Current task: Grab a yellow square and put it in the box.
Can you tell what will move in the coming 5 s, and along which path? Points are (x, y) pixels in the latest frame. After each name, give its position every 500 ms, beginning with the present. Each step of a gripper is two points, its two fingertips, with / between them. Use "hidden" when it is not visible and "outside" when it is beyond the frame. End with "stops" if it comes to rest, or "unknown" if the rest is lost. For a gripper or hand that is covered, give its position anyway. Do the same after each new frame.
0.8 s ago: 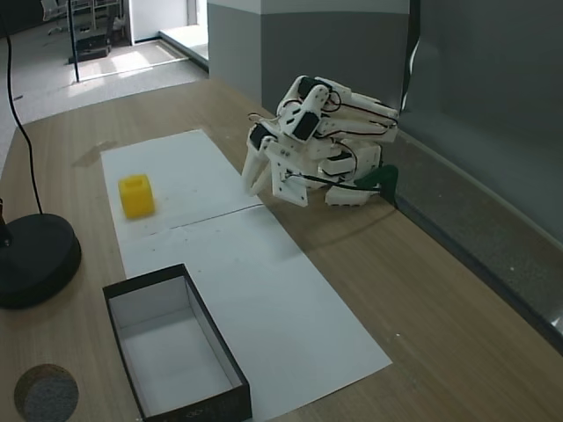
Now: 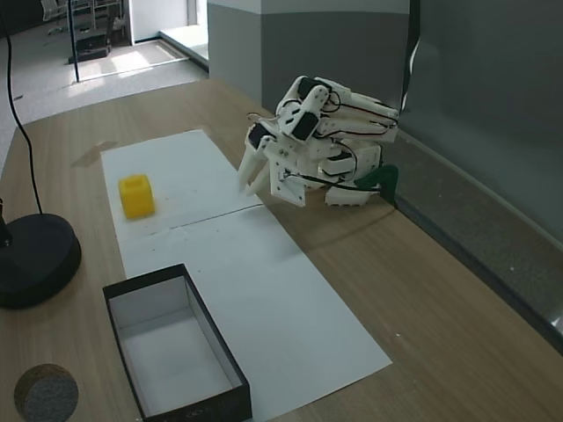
yellow cube: (136, 196) (136, 196) (136, 196) (136, 196) (137, 196) (135, 192) (130, 164) (176, 174) (174, 257) (161, 289) (175, 338)
gripper: (245, 194)/(242, 192) (219, 131)/(197, 100) (204, 130)/(153, 112) (176, 167)/(124, 175) (162, 190)/(115, 198) (154, 197)/(131, 200) (128, 161)/(99, 158) (221, 181)/(203, 173) (192, 261)/(168, 267) (178, 270)/(153, 278) (179, 269)/(140, 280)

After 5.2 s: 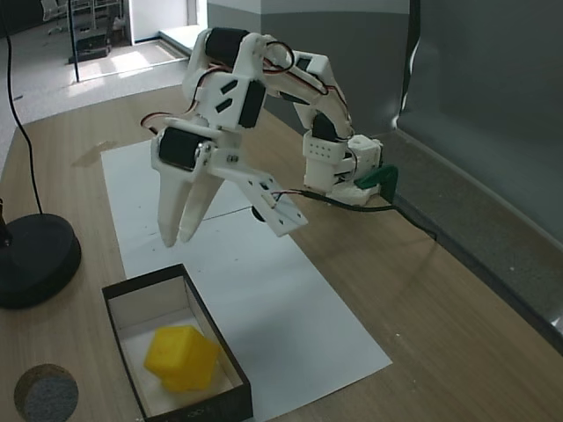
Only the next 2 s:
yellow cube: (181, 358) (156, 347) stops
gripper: (183, 251)/(168, 255) (189, 27)/(189, 27) (266, 25)/(266, 25) (234, 64)/(234, 64) (215, 171)/(215, 171)

